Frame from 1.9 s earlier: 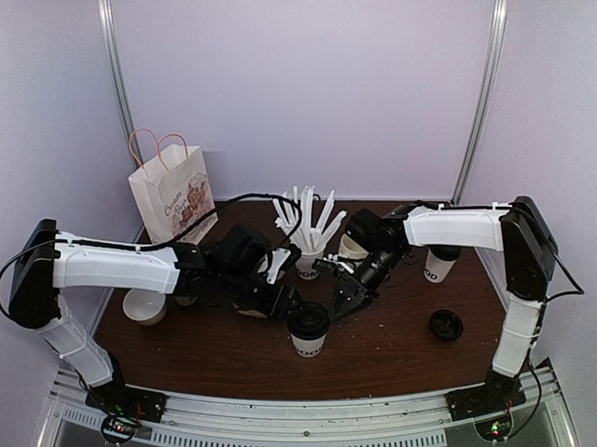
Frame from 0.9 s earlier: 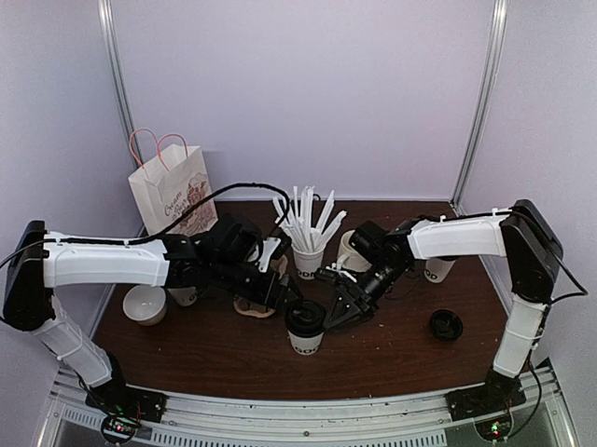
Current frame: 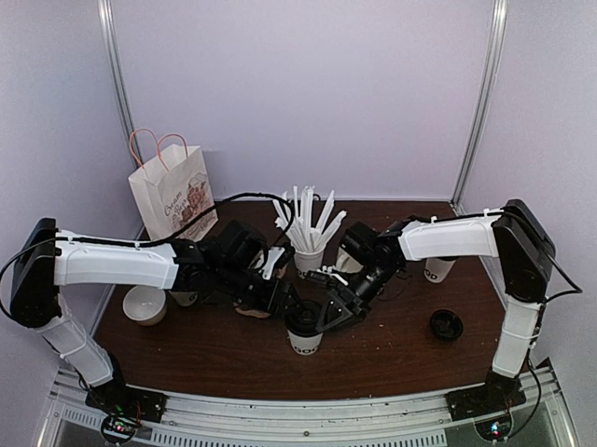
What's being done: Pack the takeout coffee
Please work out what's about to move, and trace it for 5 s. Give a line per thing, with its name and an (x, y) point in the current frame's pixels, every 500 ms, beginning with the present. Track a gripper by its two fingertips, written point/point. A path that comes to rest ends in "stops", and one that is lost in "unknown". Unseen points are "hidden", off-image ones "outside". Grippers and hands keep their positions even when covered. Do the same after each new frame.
white coffee cup with black lid: (306, 327) (304, 326) (304, 325) (307, 323) (307, 323) (307, 323) (308, 323) (315, 320) (369, 282) (402, 261) (404, 262)
robot's left gripper: (284, 303)/(302, 307) (283, 304)/(300, 308) (278, 302)/(298, 308) (272, 256)/(296, 272) (209, 214)/(248, 229) (201, 220)/(240, 233) (200, 222)/(239, 235) (202, 224)/(241, 237) (204, 224)/(243, 237) (209, 222)/(248, 236) (200, 203)/(240, 219)
robot's right gripper: (318, 331)/(328, 333) (320, 333)/(330, 333) (322, 329)/(332, 326) (338, 298)/(344, 286) (326, 306)/(321, 274) (311, 324)/(303, 292) (310, 327)/(301, 298) (315, 324)/(307, 297) (377, 281)/(378, 257) (400, 254)/(408, 237) (400, 257)/(412, 238)

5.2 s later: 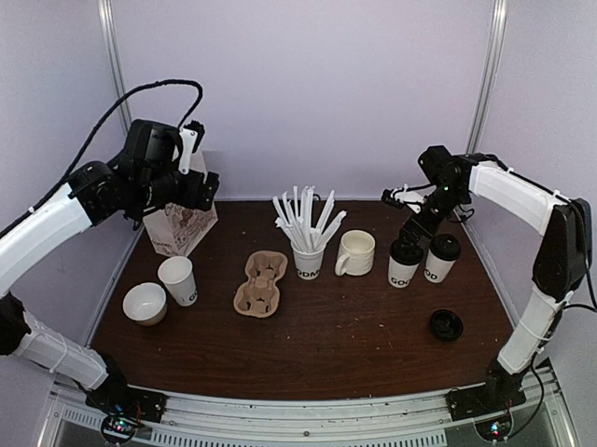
white paper bag with orange handles: (174, 199) (174, 199) (174, 199) (175, 198) (177, 197) (202, 146) (237, 138) (291, 205) (339, 266) (361, 292) (360, 328)
robot's left gripper: (179, 173)/(218, 186) (117, 146)/(143, 146) (122, 166)/(147, 162) (143, 166)/(151, 165) (150, 155)/(150, 154) (176, 125)/(176, 125) (183, 34)/(184, 34) (268, 60)/(268, 60) (333, 165)/(333, 166) (371, 241)/(371, 241) (358, 261)/(359, 262)
robot's right gripper: (400, 249)/(414, 228) (399, 234)/(413, 215) (397, 247)/(410, 229) (395, 247)/(408, 231) (395, 247)/(408, 231) (395, 247)/(408, 231) (396, 247)/(409, 231) (404, 243)/(418, 229) (411, 239)/(426, 225) (413, 235)/(428, 220) (412, 234)/(427, 220)

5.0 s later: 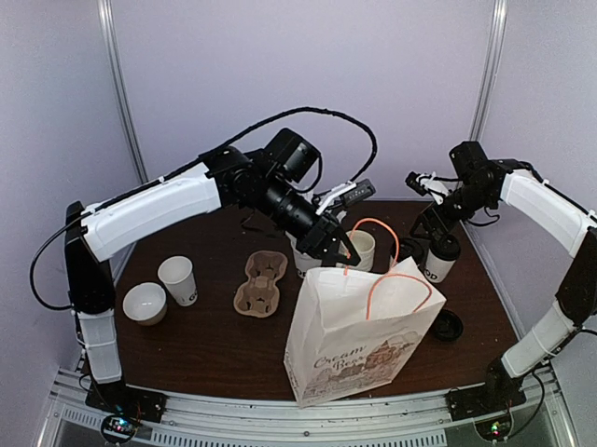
white paper bag with orange handles: (360, 331) (351, 327) (351, 327) (346, 322) (358, 303) stops
brown cardboard cup carrier: (260, 284) (260, 284) (260, 284) (260, 284) (260, 284) (260, 284) (260, 284) (260, 284) (260, 285) (257, 284) (244, 239)
robot's left gripper: (357, 262)/(357, 263) (328, 227)/(337, 251) (242, 218)/(259, 236) (242, 259)/(260, 268) (249, 276)/(264, 283) (252, 280)/(268, 285) (253, 277)/(269, 281) (253, 276)/(269, 280) (254, 278)/(269, 281) (254, 279)/(265, 282) (236, 236)/(249, 238)
robot's right gripper: (412, 234)/(427, 220) (412, 223)/(413, 204) (377, 264)/(369, 242) (366, 248)/(366, 248) (377, 236)/(377, 236) stops

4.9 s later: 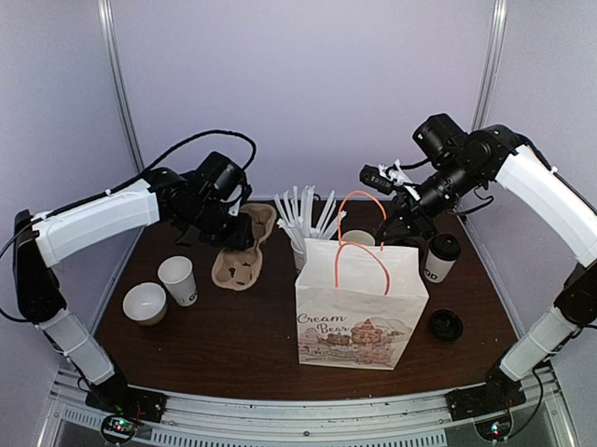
brown cardboard cup carrier: (243, 247) (248, 188) (328, 252) (366, 283) (370, 290) stops
robot's left gripper: (239, 241)/(251, 243) (242, 181)/(250, 187) (336, 185)/(335, 198) (359, 206)/(356, 223) (343, 213)/(342, 243) (346, 252)/(344, 280) (359, 266)/(355, 298) (370, 277)/(366, 306) (375, 273)/(372, 302) (375, 275)/(372, 303) (375, 279)/(373, 297)

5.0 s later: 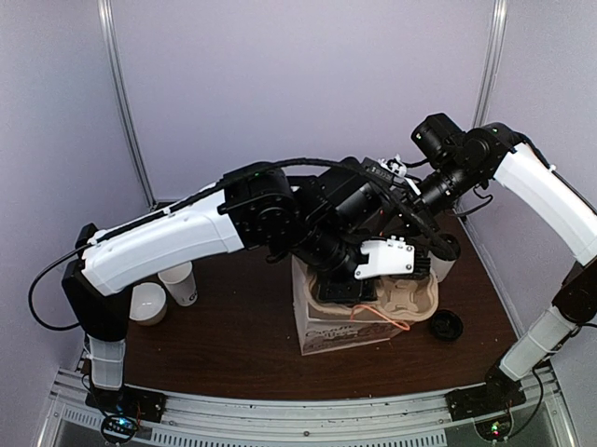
white paper bag with orange handles: (355, 299) (355, 299) (357, 299) (356, 300) (355, 299) (351, 297) (337, 293) (334, 293) (320, 302) (307, 306) (304, 306)
brown cardboard cup carrier: (372, 291) (383, 280) (380, 277) (370, 277) (367, 277) (361, 275) (343, 270) (341, 270) (324, 270) (311, 273) (306, 271)
robot's left gripper: (374, 280)/(373, 297) (387, 270)/(387, 287) (378, 264)/(380, 280) (362, 269)/(366, 285) (358, 265)/(363, 280) (352, 265)/(357, 279) (331, 265)/(337, 276) (338, 267)/(344, 278) (319, 270)/(326, 280) (304, 272)/(311, 282) (299, 270)/(306, 280)
robot's right gripper: (372, 239)/(372, 239) (371, 239)/(371, 239) (371, 239)/(371, 239) (371, 238)/(371, 238) (371, 237)/(371, 234) (378, 229)/(379, 220) (387, 235)/(389, 225) (390, 237)/(391, 227) (391, 241)/(393, 231) (386, 245)/(386, 236) (370, 258)/(369, 247)

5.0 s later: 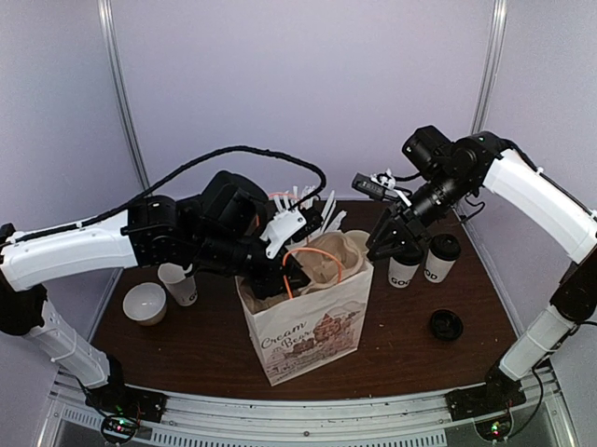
white paper bag with orange handles: (304, 306) (299, 305) (299, 306) (297, 307) (295, 308) (294, 309) (292, 310) (291, 311) (292, 312) (294, 314) (299, 317)
brown cardboard cup carrier: (306, 271) (300, 267) (298, 268) (295, 269) (293, 270) (291, 271) (289, 272) (289, 276) (291, 289) (294, 302) (299, 309)
robot's left gripper: (299, 270)/(306, 280) (294, 265)/(301, 275) (292, 266)/(299, 275) (292, 267)/(299, 276) (292, 273)/(300, 283) (290, 278)/(297, 287) (281, 280)/(289, 290) (278, 275)/(286, 285) (282, 282)/(289, 291) (288, 310)/(295, 318) (292, 315)/(299, 323)
robot's right gripper: (370, 258)/(369, 247) (360, 261)/(360, 251) (356, 258)/(359, 249) (356, 248)/(362, 240) (365, 239)/(370, 229) (363, 246)/(367, 235) (346, 261)/(350, 251) (348, 257)/(352, 248) (345, 250)/(346, 246) (350, 248)/(355, 235) (361, 238)/(366, 223)

